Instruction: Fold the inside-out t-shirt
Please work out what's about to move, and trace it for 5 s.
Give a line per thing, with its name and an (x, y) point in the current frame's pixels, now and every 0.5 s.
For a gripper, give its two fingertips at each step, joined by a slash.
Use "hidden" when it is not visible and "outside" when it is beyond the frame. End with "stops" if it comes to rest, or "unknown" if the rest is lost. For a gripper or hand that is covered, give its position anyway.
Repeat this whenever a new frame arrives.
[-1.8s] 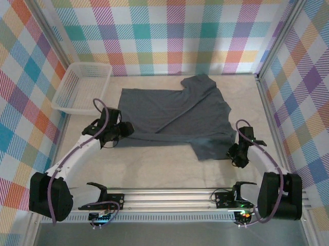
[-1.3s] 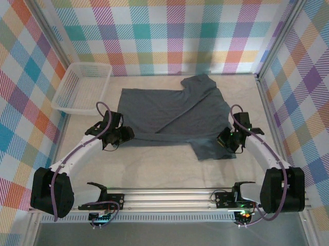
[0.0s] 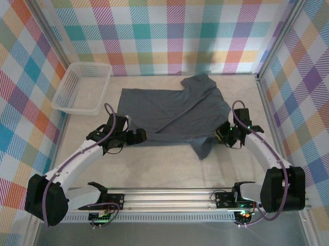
dark gray t-shirt: (179, 116) (177, 114) (177, 114) (176, 137) stops
robot's left gripper: (127, 140)/(144, 136) (130, 136)/(146, 133) (135, 128)/(136, 128) (130, 152)/(134, 151) (128, 126)/(137, 124) (124, 123)/(133, 120) (126, 120)/(134, 117) (124, 120)/(132, 117) (123, 120)/(131, 116) (114, 113)/(124, 109) (117, 110)/(126, 107)
robot's right gripper: (218, 134)/(218, 134) (223, 110)/(227, 116) (227, 133)/(227, 133) (230, 151)/(232, 154) (222, 110)/(226, 113) (223, 97)/(227, 101) (219, 101)/(222, 106) (201, 99)/(209, 103) (215, 102)/(223, 105) (216, 101)/(216, 101) (213, 97)/(213, 97)

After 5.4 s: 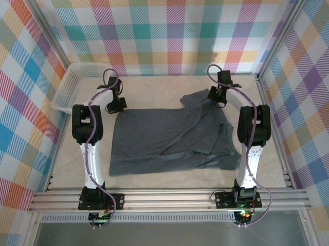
dark gray t-shirt: (176, 137) (176, 137) (176, 139) (176, 142) (176, 145) stops
robot's left gripper: (119, 111)/(119, 111) (116, 114)/(116, 114) (112, 115)/(112, 115) (112, 121)/(112, 121) (109, 131)/(115, 127) (121, 124)/(131, 121) (128, 127)/(139, 124) (127, 126)/(139, 123) (127, 127)/(139, 124) stops
robot's right gripper: (214, 97)/(214, 97) (219, 101)/(219, 101) (226, 103)/(226, 103) (228, 106)/(228, 106) (222, 118)/(228, 121) (191, 106)/(199, 108) (191, 112)/(191, 112) (204, 143)/(209, 146) (204, 115)/(213, 120) (208, 116)/(209, 116) (209, 116)/(217, 118)

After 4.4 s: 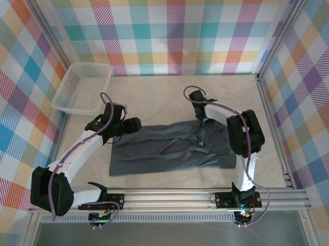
dark gray t-shirt: (175, 147) (175, 147) (175, 147) (175, 147) (175, 147) (175, 147) (175, 147) (173, 140) (161, 136) (147, 139) (147, 139)
robot's left gripper: (127, 128)/(139, 125) (128, 129)/(139, 127) (128, 131)/(139, 128) (128, 131)/(139, 128) (128, 131)/(139, 128) (130, 133)/(141, 130) (137, 139)/(137, 139) (141, 131)/(141, 130) (153, 96)/(155, 95) (133, 104)/(133, 104) (123, 123)/(123, 123)
robot's right gripper: (206, 115)/(210, 117) (213, 117)/(214, 118) (204, 116)/(216, 117) (207, 117)/(214, 117) (211, 118)/(212, 118) (225, 138)/(227, 139) (209, 138)/(210, 138) (202, 134)/(202, 134) (165, 142)/(166, 142) (167, 146)/(169, 146) (182, 151)/(182, 151)

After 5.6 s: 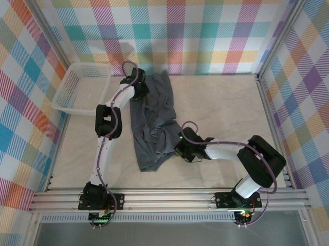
dark gray t-shirt: (153, 120) (152, 120) (152, 121) (153, 124) (155, 128) (155, 130) (155, 130) (155, 130) (155, 125) (155, 113) (155, 104)
robot's left gripper: (143, 94)/(143, 94) (137, 92)/(140, 90) (125, 132)/(132, 129) (121, 151)/(127, 148) (120, 165)/(127, 161) (122, 169)/(128, 165) (126, 169)/(126, 169) (126, 169)/(127, 169) (126, 167)/(126, 167) (125, 113)/(126, 113) (125, 91)/(125, 91)
robot's right gripper: (177, 152)/(177, 152) (170, 144)/(175, 146) (183, 147)/(191, 149) (186, 158)/(186, 158) (185, 161)/(194, 166) (178, 162)/(186, 166) (177, 164)/(184, 168) (183, 170)/(185, 171) (186, 165)/(186, 165) (188, 110)/(188, 110) (182, 87)/(182, 87)

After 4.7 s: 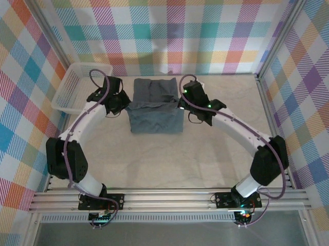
dark gray t-shirt: (156, 107) (155, 103) (156, 107) (157, 112) (158, 123) (160, 138) (160, 145) (159, 140) (157, 136) stops
robot's left gripper: (124, 103)/(124, 103) (129, 86)/(131, 85) (119, 100)/(126, 94) (135, 118)/(135, 118) (134, 161)/(142, 158) (123, 143)/(133, 139) (130, 133)/(138, 130) (133, 127)/(134, 126) (125, 117)/(128, 116) (127, 122)/(132, 120) (123, 119)/(128, 117)
robot's right gripper: (186, 99)/(186, 99) (180, 82)/(181, 83) (179, 96)/(191, 100) (177, 113)/(178, 113) (182, 153)/(190, 154) (186, 129)/(196, 132) (182, 128)/(185, 128) (179, 123)/(179, 123) (174, 104)/(174, 104) (172, 107)/(172, 107) (172, 107)/(172, 107)

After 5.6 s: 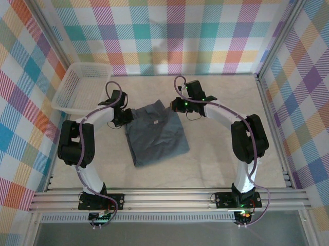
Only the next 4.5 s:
dark gray t-shirt: (156, 134) (155, 131) (154, 129) (153, 126) (163, 147) (166, 155) stops
robot's left gripper: (127, 121)/(128, 121) (113, 110)/(113, 110) (108, 115)/(115, 111) (124, 131)/(129, 127) (135, 153)/(143, 150) (121, 144)/(130, 139) (127, 145)/(134, 139) (135, 140)/(143, 134) (140, 137)/(145, 133) (143, 136)/(143, 135)
robot's right gripper: (172, 106)/(172, 106) (171, 99)/(171, 99) (161, 97)/(170, 98) (169, 118)/(171, 118) (185, 146)/(193, 148) (181, 122)/(192, 124) (175, 123)/(184, 125) (174, 124)/(184, 126) (175, 124)/(183, 126) (173, 127)/(174, 127)

